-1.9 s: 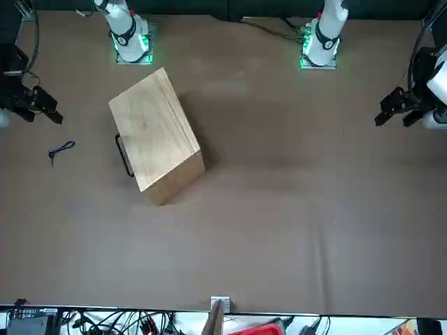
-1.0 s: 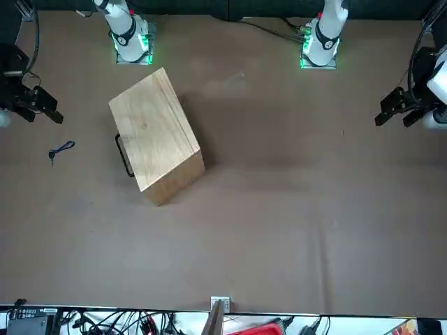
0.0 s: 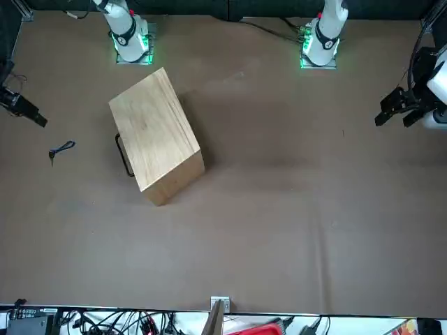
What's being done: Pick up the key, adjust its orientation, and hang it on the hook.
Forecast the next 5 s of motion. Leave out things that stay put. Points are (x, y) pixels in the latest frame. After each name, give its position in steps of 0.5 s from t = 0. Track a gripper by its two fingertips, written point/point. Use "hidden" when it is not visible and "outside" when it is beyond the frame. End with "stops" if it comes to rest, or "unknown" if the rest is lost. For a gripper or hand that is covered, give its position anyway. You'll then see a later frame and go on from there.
left gripper: (45, 124)/(36, 117) (21, 125)/(18, 122) (2, 119)/(0, 116) (4, 122)/(0, 105) (18, 129)/(9, 107) (36, 136)/(30, 115) (47, 143)/(43, 122) (58, 150)/(55, 129) (63, 151)/(61, 131) (67, 152)/(64, 132) (70, 152)/(68, 133)

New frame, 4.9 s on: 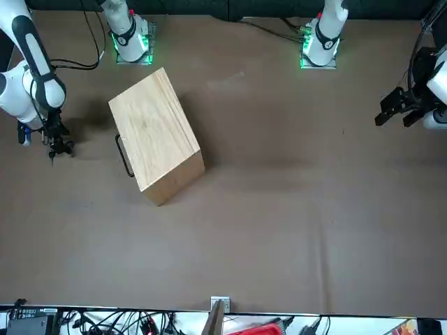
black key with blue lanyard: (60, 150) (60, 150) (60, 150) (58, 148) (55, 146) (53, 144) (51, 149) (49, 153) (59, 161) (74, 171) (91, 183)
left gripper: (70, 152)/(68, 133) (71, 152)/(68, 133) (70, 149)/(72, 142) (67, 147)/(70, 141) (65, 144)/(67, 140) (63, 142)/(65, 138) (60, 143)/(62, 140) (57, 144)/(59, 141) (64, 148)/(65, 144) (74, 156)/(75, 153) (88, 169)/(88, 166)

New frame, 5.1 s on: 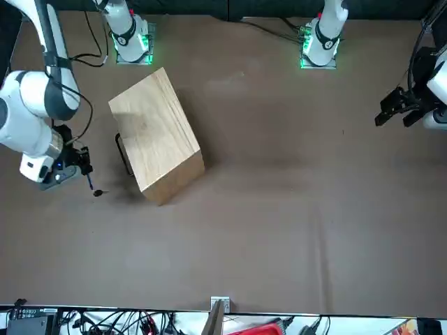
black key with blue lanyard: (94, 186) (107, 193) (119, 195) (129, 195) (131, 195) (133, 195) (134, 194) (135, 194) stops
left gripper: (90, 172)/(91, 168) (101, 183)/(102, 179) (109, 187)/(112, 183) (118, 190)/(122, 184) (119, 190)/(123, 184) (121, 191)/(125, 185) (122, 191)/(125, 185) (123, 191)/(126, 185) (124, 191)/(128, 184) stops

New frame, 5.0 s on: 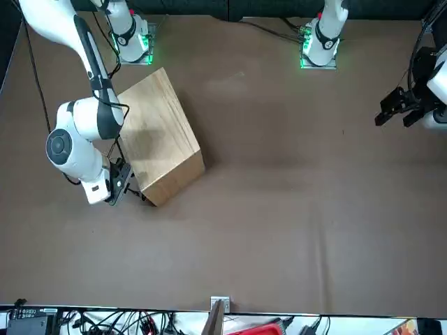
left gripper: (126, 191)/(129, 184) (126, 191)/(129, 184) (126, 191)/(129, 184) (126, 191)/(130, 184) (126, 192)/(130, 182) (121, 198)/(132, 177) (112, 201)/(125, 176) (94, 199)/(108, 176) (73, 191)/(89, 172) (59, 175)/(80, 162) (50, 156)/(73, 150)

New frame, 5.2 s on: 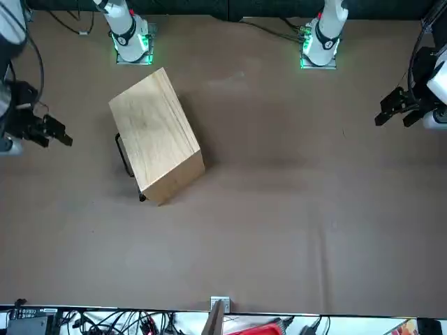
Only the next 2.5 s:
left gripper: (47, 144)/(71, 143) (43, 120)/(68, 123) (37, 111)/(63, 115) (34, 110)/(60, 113) stops

